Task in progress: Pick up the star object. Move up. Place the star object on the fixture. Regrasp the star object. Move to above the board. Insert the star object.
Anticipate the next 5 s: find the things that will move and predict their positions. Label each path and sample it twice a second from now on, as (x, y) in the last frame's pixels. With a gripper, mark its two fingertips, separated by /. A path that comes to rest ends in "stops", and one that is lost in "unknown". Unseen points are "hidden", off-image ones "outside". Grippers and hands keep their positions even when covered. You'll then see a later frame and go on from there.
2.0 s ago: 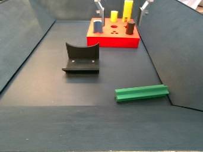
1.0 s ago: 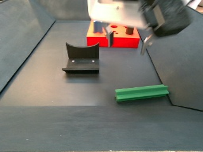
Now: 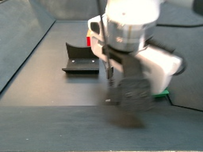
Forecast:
green star-shaped peg: (142, 93) (141, 93) (140, 92) (140, 91) (139, 91) hidden hidden (141, 53) (137, 34) (125, 20) (105, 14)
gripper: (111, 78)/(133, 94) (118, 85)/(134, 103) (125, 89)/(132, 98) (124, 89)/(131, 97) (123, 89)/(130, 97) (125, 78)/(132, 87) (126, 68)/(134, 77) (128, 54)/(138, 63) (132, 37)/(144, 45) (111, 24)/(124, 30) (94, 19)/(109, 23)

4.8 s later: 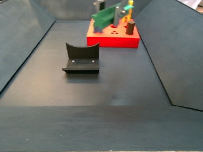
green star-shaped peg: (112, 16) (95, 11) (87, 11) (81, 15) (81, 22) (82, 40) hidden (82, 48) stops
gripper: (100, 20)/(114, 24) (86, 18)/(101, 21) (79, 20)/(93, 21) (74, 20)/(87, 19) (76, 26)/(88, 26) (77, 46)/(88, 46) (77, 58)/(87, 58) (69, 56)/(92, 56) (67, 42)/(92, 42) (63, 23)/(90, 22) outside

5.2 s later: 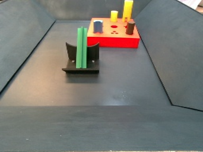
green star-shaped peg: (82, 48) (82, 48) (82, 48) (82, 48) (82, 48) (82, 48) (82, 48) (82, 48) (83, 46) (84, 33) (83, 16)
gripper: outside outside outside outside outside outside (67, 10)/(93, 9) (70, 29)/(93, 27) (78, 38)/(88, 38) (78, 24)/(89, 23) (76, 5)/(88, 4)

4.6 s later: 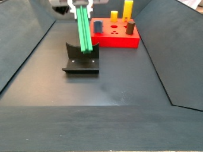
green star-shaped peg: (84, 30) (83, 13) (86, 1) (98, 0) hidden hidden hidden (123, 2) (130, 5) (128, 8) (128, 11)
gripper: (78, 20)/(89, 20) outside outside outside outside outside outside outside outside outside outside/(133, 1)

